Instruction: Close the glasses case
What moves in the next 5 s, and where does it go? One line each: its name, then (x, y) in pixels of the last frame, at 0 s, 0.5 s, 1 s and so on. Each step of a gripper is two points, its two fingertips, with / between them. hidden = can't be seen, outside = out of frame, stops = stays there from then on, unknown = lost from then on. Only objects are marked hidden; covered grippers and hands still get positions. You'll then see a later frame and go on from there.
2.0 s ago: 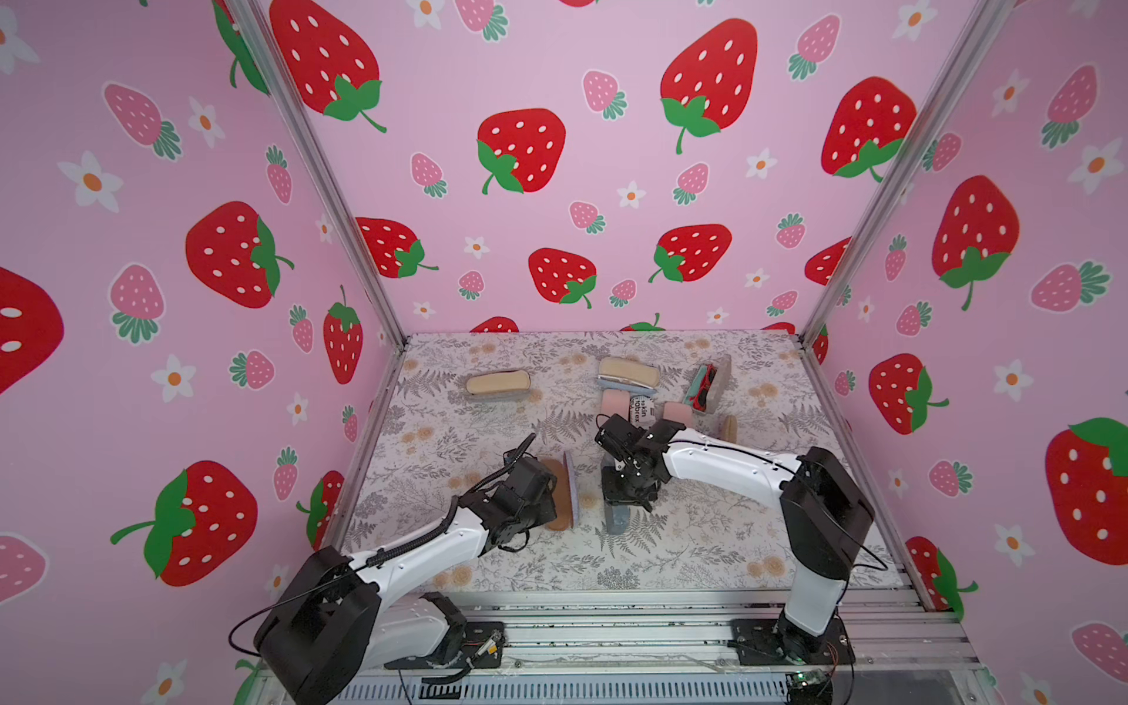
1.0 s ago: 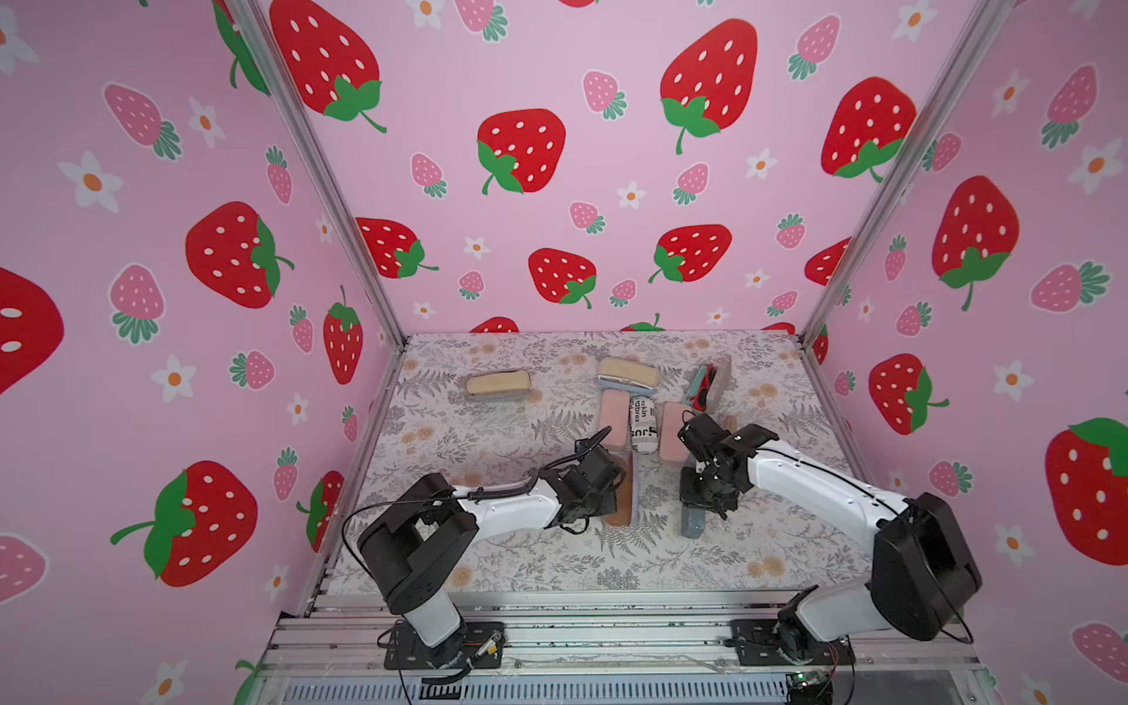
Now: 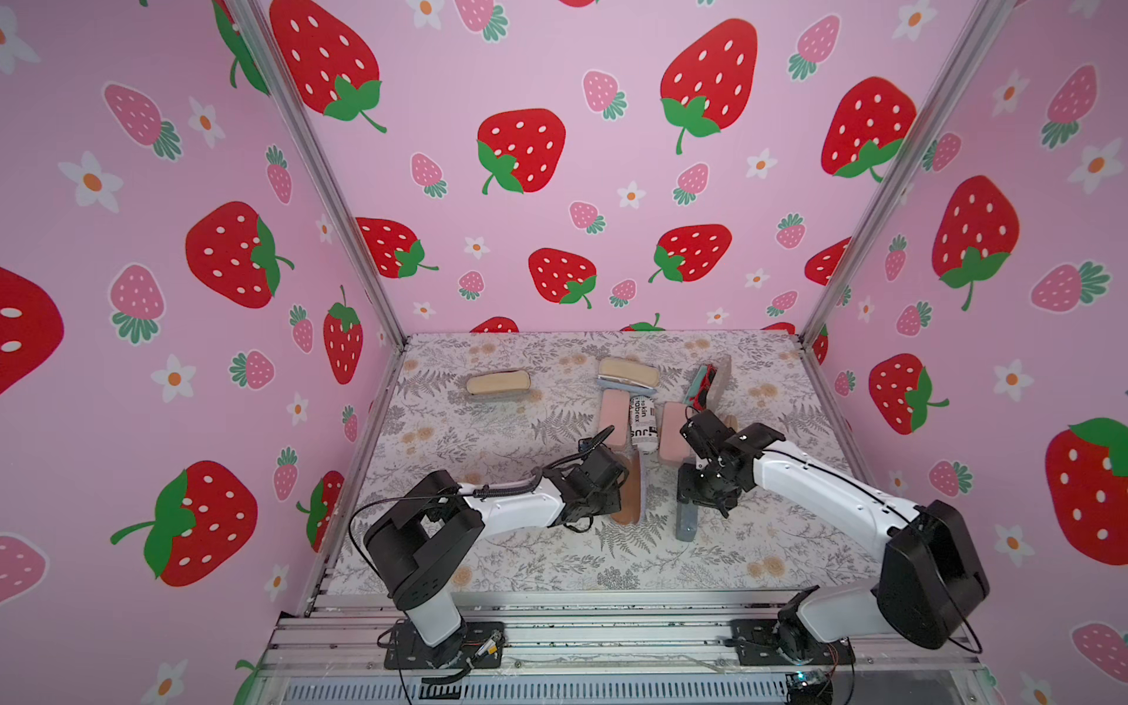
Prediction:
robot's left gripper: (603, 498)/(612, 496) (601, 492)/(614, 490) (594, 482)/(605, 480) (587, 477)/(588, 477) (604, 478)/(604, 478) (613, 480)/(613, 480) (615, 482)/(616, 482) (618, 481)/(619, 481) (611, 464)/(611, 464) (586, 452)/(601, 448) (590, 443)/(614, 438)
robot's right gripper: (679, 499)/(704, 504) (670, 484)/(695, 488) (658, 488)/(670, 490) (658, 497)/(658, 497) (656, 502)/(656, 502) (645, 498)/(645, 498) (628, 490)/(629, 490) (619, 491)/(621, 491) (631, 462)/(645, 464) (672, 380)/(706, 390) (691, 368)/(722, 379)

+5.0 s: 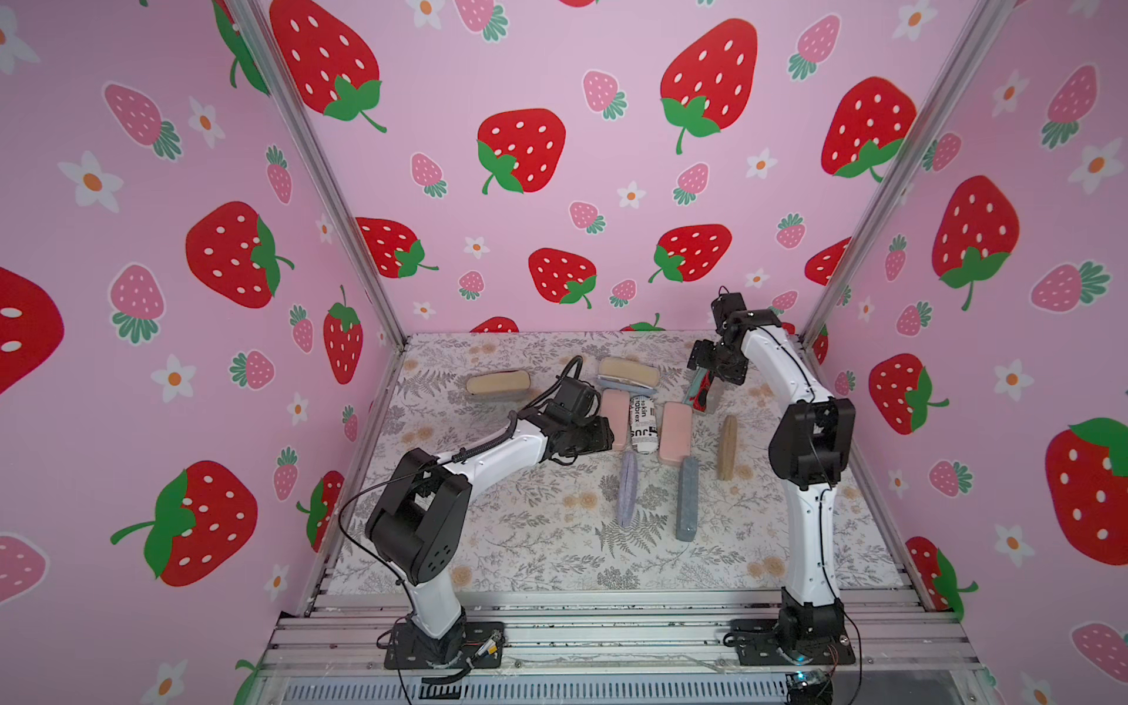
grey teal-lined case with red glasses: (707, 384) (707, 384) (701, 383) (700, 382) (693, 381) (669, 382) (598, 430) (564, 474) (566, 487) (564, 492) (559, 497)
robot's left gripper: (590, 443)/(614, 438) (597, 447)/(620, 443) (599, 448)/(623, 445) (602, 450)/(625, 447) (602, 450)/(626, 447) (586, 446)/(610, 441) (510, 478)/(534, 466) (496, 506)/(520, 492) (501, 508)/(523, 494) (504, 506)/(526, 492) (509, 503)/(528, 490)
robot's right gripper: (691, 368)/(722, 379) (699, 379)/(718, 386) (709, 394)/(715, 396) (711, 396)/(716, 398) (713, 386)/(718, 388) (687, 384)/(693, 385) (609, 435)/(615, 434) (581, 484)/(587, 483) (584, 495)/(590, 494) (581, 500)/(589, 498) (570, 504)/(585, 501)

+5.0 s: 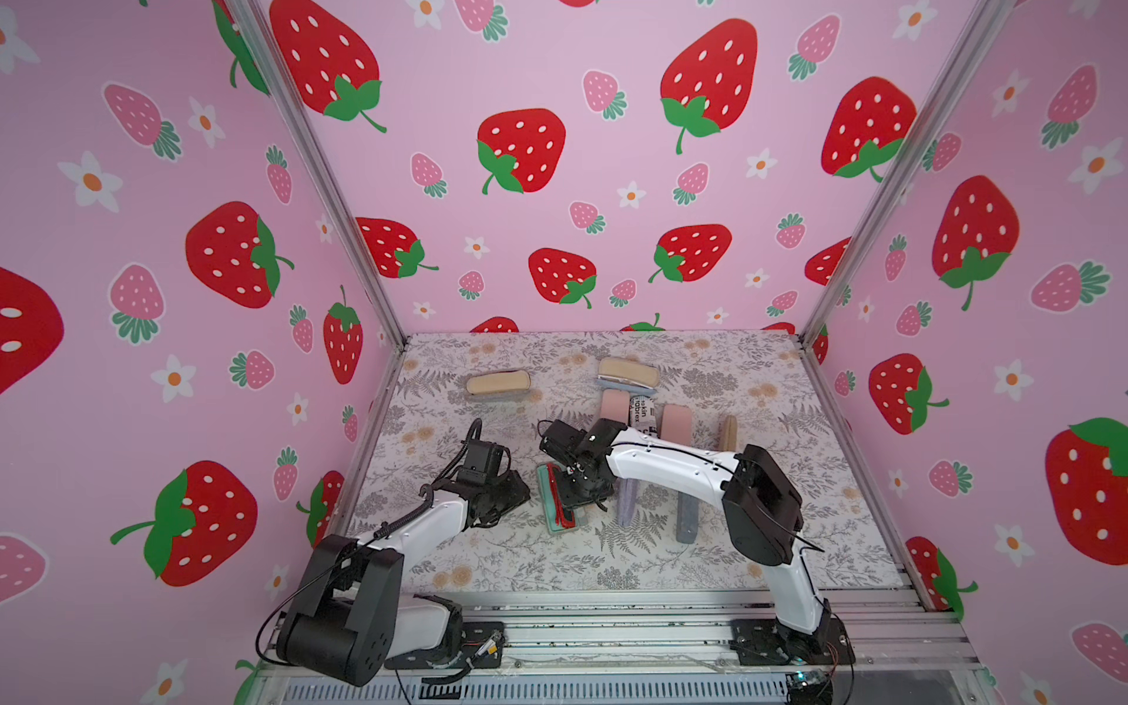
lavender glasses case with brown lining: (628, 486) (628, 486) (628, 486) (628, 486) (628, 486) (628, 486) (628, 486) (628, 486) (641, 492) (653, 496) (665, 501)
grey teal-lined case with red glasses: (559, 497) (559, 499) (559, 499) (560, 499) (562, 499) (564, 499) (566, 499) (583, 497) (612, 497) (621, 498) (631, 499)
robot's left gripper: (509, 503)/(528, 490) (528, 497)/(529, 496) (536, 497)/(537, 497) (540, 499)/(541, 498) (543, 500)/(544, 499) (546, 498)/(547, 498) (548, 499)/(549, 499) (565, 499)/(566, 498) (597, 490)/(597, 490) (616, 491)/(616, 491) (570, 456)/(597, 444)
robot's right gripper: (570, 504)/(585, 501) (563, 491)/(581, 487) (585, 487)/(585, 487) (575, 494)/(575, 494) (564, 497)/(564, 497) (553, 503)/(554, 503) (557, 499)/(558, 499) (597, 466)/(605, 465) (619, 468)/(628, 469) (633, 465)/(644, 466) (638, 458)/(669, 461)

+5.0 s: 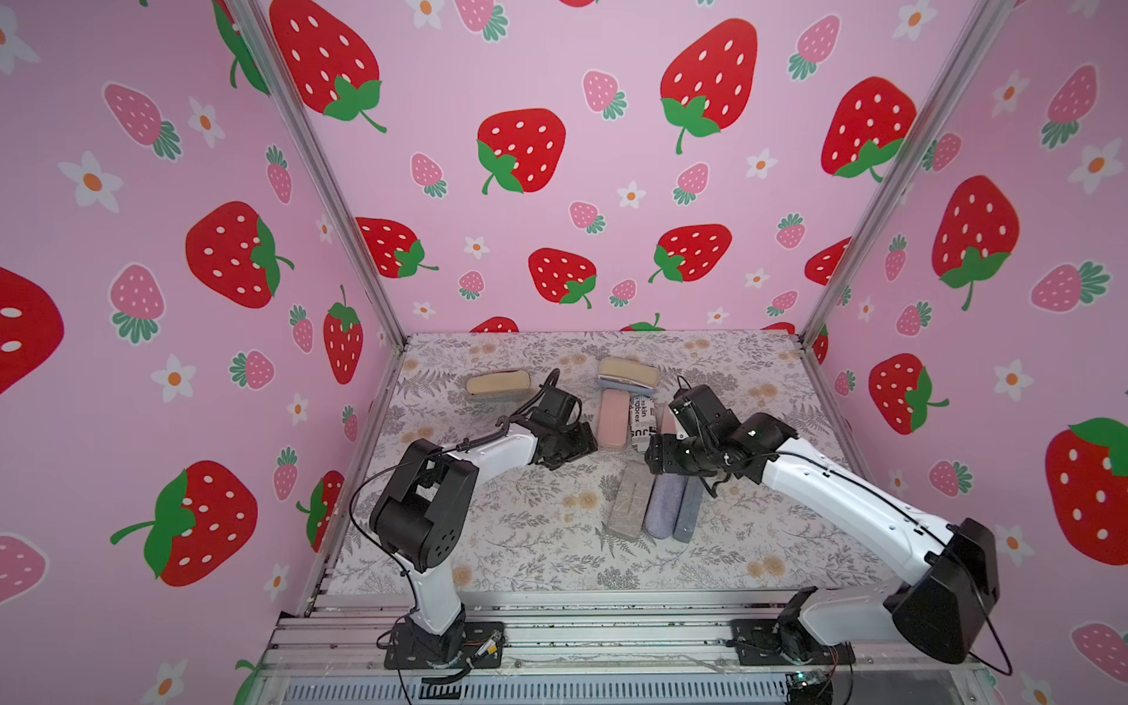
grey glasses case with beige lining: (497, 386) (497, 386) (497, 386) (497, 386) (500, 386) (513, 390) (552, 425) (571, 485) (578, 486) stops
robot's left gripper: (570, 456)/(597, 444) (529, 421)/(552, 401) (511, 414)/(530, 390) (498, 409)/(513, 387) (500, 403)/(508, 390) (506, 406)/(509, 403) (542, 439)/(544, 437) (558, 497)/(561, 496) (562, 499)/(567, 497) (557, 501)/(573, 494) (542, 505)/(565, 495)
robot's right gripper: (638, 458)/(669, 461) (656, 447)/(688, 452) (657, 445)/(687, 451) (650, 442)/(680, 449) (645, 443)/(675, 450) (641, 447)/(670, 455) (639, 453)/(667, 462) (637, 462)/(665, 469) (630, 465)/(659, 471) stops

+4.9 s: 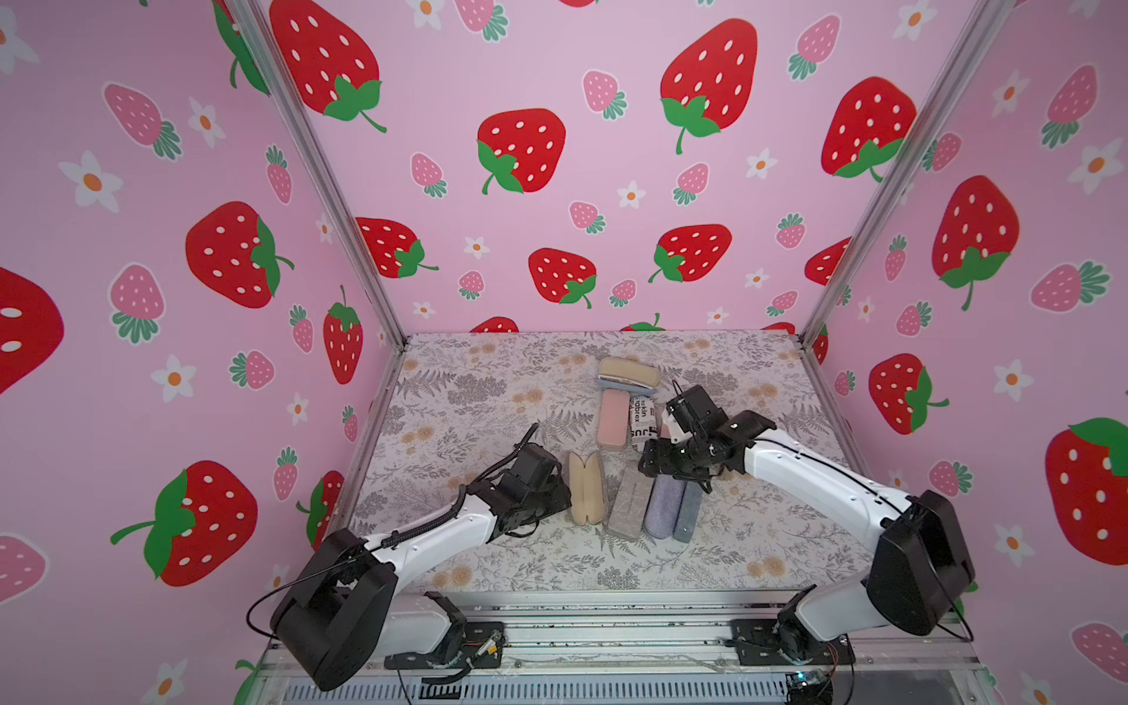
robot's left gripper: (546, 502)/(569, 493) (534, 506)/(542, 502) (538, 504)/(539, 504) (552, 494)/(553, 494) (568, 488)/(569, 488) (571, 488)/(571, 487) (574, 487)/(575, 487) (574, 479)/(574, 479) (574, 450)/(576, 449) (580, 401)/(606, 386) (592, 389)/(612, 374)
robot's right gripper: (627, 468)/(656, 474) (626, 465)/(631, 466) (613, 476)/(613, 476) (603, 485)/(603, 485) (592, 487)/(593, 487) (591, 490)/(591, 490) (576, 492)/(576, 492) (586, 480)/(586, 480) (620, 452)/(635, 453) (663, 444)/(691, 448) (678, 454)/(706, 459)

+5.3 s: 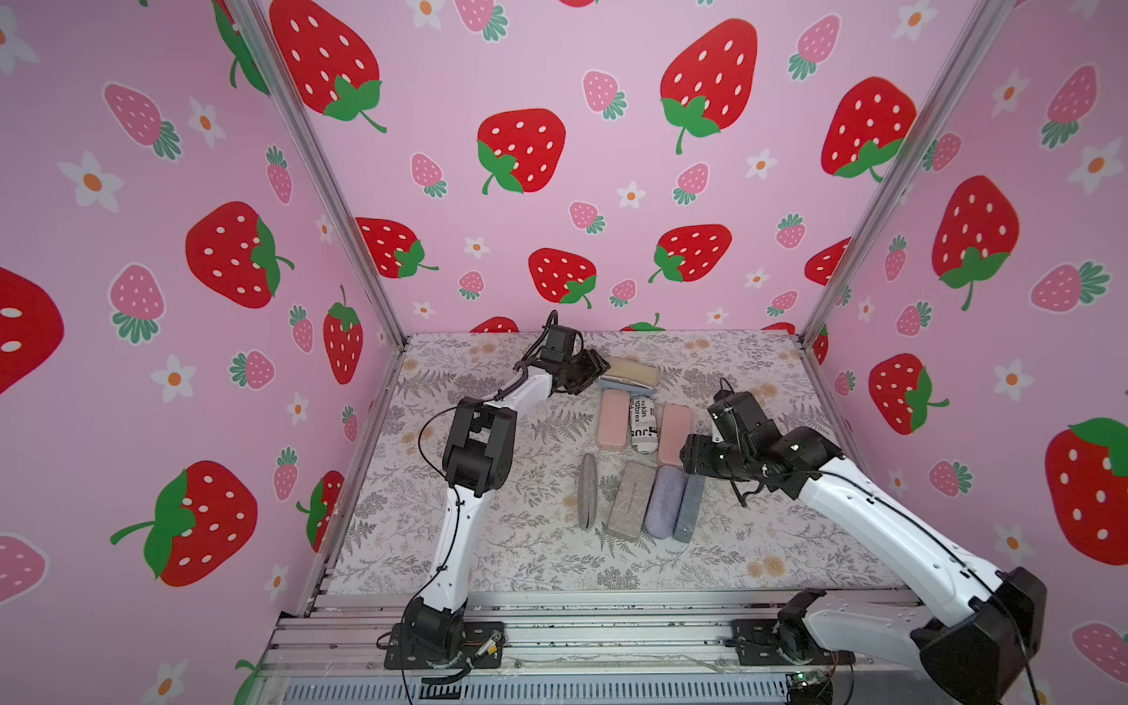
light blue case with white sunglasses: (628, 375) (628, 375) (628, 375) (629, 375) (631, 375) (633, 374) (632, 374) (631, 374) (609, 375) (587, 380) (575, 388)
robot's left gripper: (595, 379)/(611, 365) (597, 378)/(611, 365) (596, 382)/(610, 369) (599, 382)/(610, 372) (603, 384)/(612, 375) (607, 382)/(612, 377) (608, 383)/(611, 380) (604, 377)/(606, 375) (586, 381)/(587, 379) (563, 389)/(564, 388) (544, 402)/(544, 401)
robot's right gripper: (676, 455)/(704, 460) (673, 457)/(702, 461) (670, 459)/(698, 463) (669, 461)/(697, 466) (670, 463)/(697, 467) (670, 463)/(698, 467) (668, 465)/(696, 469) (663, 467)/(691, 471) (659, 468)/(686, 472) (650, 463)/(675, 467) (643, 464)/(668, 467)

